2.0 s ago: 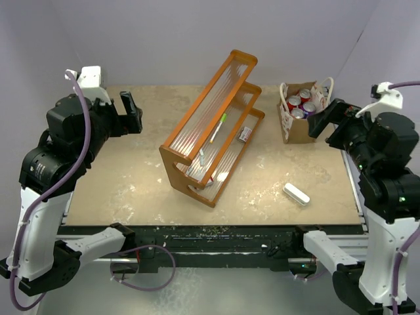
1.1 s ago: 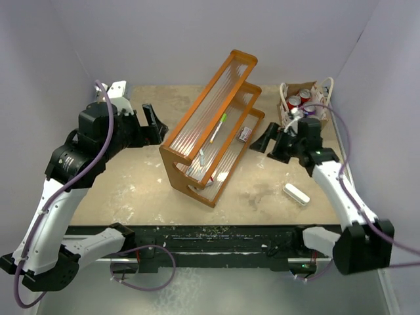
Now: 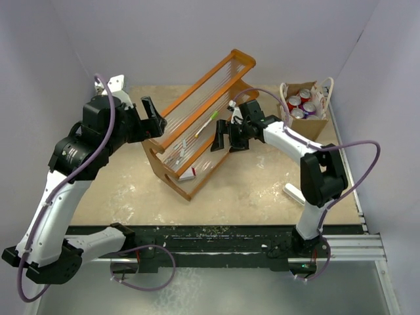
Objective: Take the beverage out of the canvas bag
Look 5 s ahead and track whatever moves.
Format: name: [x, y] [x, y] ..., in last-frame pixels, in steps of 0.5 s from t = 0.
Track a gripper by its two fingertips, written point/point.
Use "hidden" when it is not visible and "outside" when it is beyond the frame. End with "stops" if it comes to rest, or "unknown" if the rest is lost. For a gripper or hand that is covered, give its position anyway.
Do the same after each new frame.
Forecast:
wooden tiered rack: [199, 126] [187, 116] [184, 112] stops
brown canvas bag: [303, 112] [303, 112] [303, 112] [303, 112] [303, 112] [303, 112] [301, 114] [292, 126] [270, 150] [245, 175] [233, 185]
purple soda can: [297, 116] [297, 116] [297, 116] [297, 116] hidden hidden hidden hidden hidden [224, 190] [224, 190]
robot's left gripper: [138, 126]/[165, 121] [117, 133]/[145, 126] [110, 138]/[138, 132] [118, 143]/[145, 141] [122, 136]/[150, 137] [121, 138]/[149, 139] [125, 137]/[153, 139] [132, 143]/[159, 145] [138, 160]/[162, 159] [154, 170]/[176, 166] [176, 164]/[194, 157]
robot's right gripper: [211, 150]/[228, 152] [194, 141]/[211, 143] [191, 137]/[208, 139] [229, 142]/[251, 139] [282, 118]/[306, 117] [280, 117]/[302, 112] [291, 121]/[291, 121] [277, 133]/[277, 133] [254, 160]/[254, 160] [208, 191]/[217, 188] [203, 195]/[223, 186]

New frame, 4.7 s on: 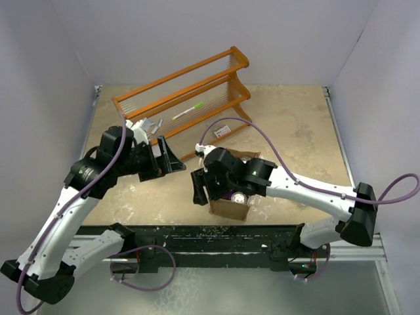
brown canvas bag: [233, 185] [232, 185] [232, 185] [232, 185] [232, 185] [232, 185] [232, 185] [232, 185] [228, 187] [219, 193] [212, 196]
red cola can: hidden hidden [228, 174] [228, 174] [228, 174] [228, 174] [228, 174] [227, 173] [224, 174] [216, 176] [208, 173]
purple soda can: [224, 190] [224, 190] [224, 190] [224, 190] [224, 190] [224, 190] [224, 190] [224, 190] [221, 191] [211, 198] [203, 203]
purple soda can: hidden hidden [242, 185] [242, 185] [242, 185] [242, 185] [242, 185] [242, 185] [238, 186] [228, 191] [220, 195]
robot's left gripper: [165, 173]/[184, 166] [190, 166]/[209, 161] [200, 170]/[218, 165] [199, 179]/[204, 177] [200, 179]/[202, 178] [200, 179]/[202, 179] [200, 179]/[202, 179] [201, 180]/[202, 179] [197, 183]/[198, 183] [186, 191]/[187, 190] [179, 196]/[180, 195]
robot's right gripper: [194, 200]/[208, 194] [221, 187]/[243, 179] [232, 175]/[248, 170] [223, 173]/[237, 168] [228, 174]/[241, 172] [224, 173]/[240, 171] [221, 174]/[238, 172] [219, 176]/[237, 174] [219, 176]/[235, 174] [209, 176]/[226, 174] [204, 171]/[220, 169]

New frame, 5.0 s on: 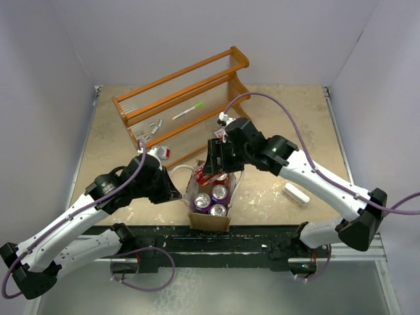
red cola can: [208, 173] [212, 154] hidden [262, 158] [257, 162] [256, 163] [257, 162] [257, 162] [257, 162] [257, 162] hidden
robot's left gripper: [179, 196]/[180, 195] [182, 193]/[184, 193] [186, 188]/[188, 188] [187, 178]/[189, 177] [186, 172]/[188, 171] [185, 173]/[188, 173] [176, 181]/[194, 176] [175, 199]/[192, 192] [174, 202]/[190, 195] [175, 204]/[186, 199] [176, 204]/[183, 200]
robot's right gripper: [204, 171]/[220, 169] [211, 153]/[228, 150] [258, 140]/[278, 141] [256, 155]/[274, 156] [249, 157]/[265, 158] [249, 160]/[265, 161] [250, 154]/[273, 157] [250, 167]/[274, 170] [241, 132]/[264, 130] [195, 169]/[215, 155] [193, 191]/[211, 172]

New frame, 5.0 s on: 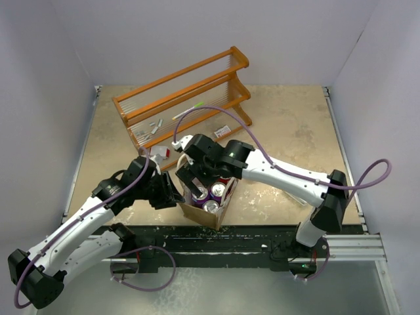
purple soda can: [200, 196] [200, 196] [200, 196] hidden hidden hidden hidden [198, 195] [203, 179] [244, 155] [263, 174]
robot's left gripper: [176, 204]/[183, 200] [177, 203]/[183, 200] [176, 204]/[181, 201] [173, 204]/[179, 201] [170, 206]/[179, 201] [166, 208]/[179, 202] [165, 209]/[178, 202] [162, 211]/[177, 204] [162, 211]/[176, 204] [163, 208]/[178, 199] [164, 204]/[181, 195]
robot's right gripper: [193, 191]/[210, 173] [194, 200]/[208, 181] [192, 203]/[203, 187] [194, 205]/[205, 190] [196, 205]/[206, 192] [195, 204]/[206, 191] [194, 203]/[205, 191] [193, 200]/[206, 188] [197, 183]/[213, 175] [243, 152]/[263, 149] [259, 173]/[277, 173]

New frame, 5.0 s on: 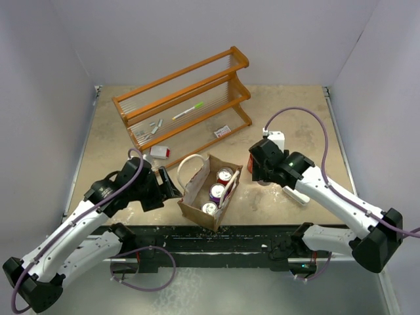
robot's left gripper: [164, 204]/[181, 195] [162, 203]/[180, 193] [160, 202]/[178, 193] [158, 201]/[176, 192] [155, 203]/[173, 195] [153, 205]/[172, 196] stops
robot's right gripper: [258, 174]/[276, 174] [252, 175]/[269, 176] [250, 176]/[267, 178] [251, 174]/[274, 177] [247, 158]/[272, 161] [213, 145]/[234, 143] [198, 181]/[219, 177] [205, 188]/[226, 184] [206, 195]/[228, 190] [205, 201]/[226, 195] [208, 200]/[224, 195]

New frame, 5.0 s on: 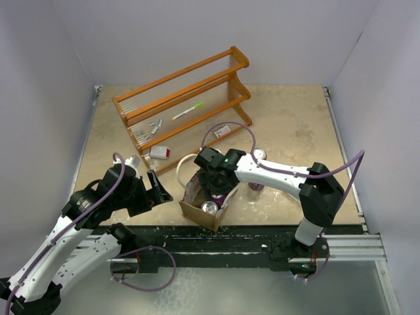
purple soda can: [219, 195] [218, 195] [216, 193] [207, 186] [215, 169] [234, 155] [266, 165] [268, 193] [261, 196] stops
robot's left gripper: [152, 207]/[172, 198] [152, 207]/[172, 198] [152, 207]/[171, 198] [152, 207]/[171, 198] [152, 207]/[171, 198] [155, 205]/[175, 196] [162, 202]/[182, 192] [163, 202]/[183, 193] [158, 206]/[178, 197] [154, 209]/[174, 200] [154, 209]/[175, 200]
robot's right gripper: [208, 200]/[225, 195] [208, 199]/[225, 195] [205, 196]/[222, 192] [199, 186]/[216, 183] [206, 170]/[223, 169] [227, 153]/[245, 152] [258, 163]/[277, 167] [261, 192]/[279, 199] [251, 193]/[269, 199] [252, 195]/[269, 201] [248, 192]/[272, 199]

